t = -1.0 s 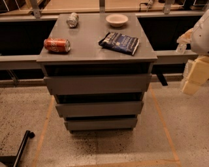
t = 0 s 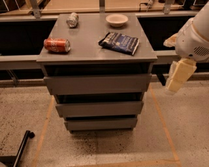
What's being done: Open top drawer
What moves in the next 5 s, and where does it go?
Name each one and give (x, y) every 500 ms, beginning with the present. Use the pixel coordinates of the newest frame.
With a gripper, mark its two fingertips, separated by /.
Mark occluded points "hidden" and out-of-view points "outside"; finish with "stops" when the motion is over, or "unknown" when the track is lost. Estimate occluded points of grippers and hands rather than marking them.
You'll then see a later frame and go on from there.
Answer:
robot gripper: (164, 43)/(169, 93) (163, 46)/(166, 93) (162, 50)/(164, 94) (151, 53)/(151, 94) (149, 54)/(147, 93) (150, 57)/(146, 95) (145, 60)/(140, 96) (136, 64)/(132, 97) (130, 67)/(125, 98) (129, 65)/(122, 94) (129, 65)/(121, 93)

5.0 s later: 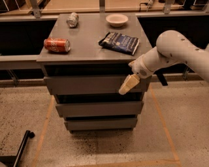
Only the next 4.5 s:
gray cabinet drawer: (98, 81) (98, 81) (98, 81) (98, 82) (97, 83) (97, 84) (97, 87) (98, 89) (98, 94) (98, 96)
robot gripper: (129, 65)/(121, 93) (124, 65)/(116, 92) (120, 69)/(112, 94) (118, 73)/(111, 95) (117, 75)/(111, 91) (115, 78)/(112, 88) (113, 83)/(112, 92) (116, 88)/(114, 98) (122, 97)/(121, 113) (126, 99)/(125, 118)

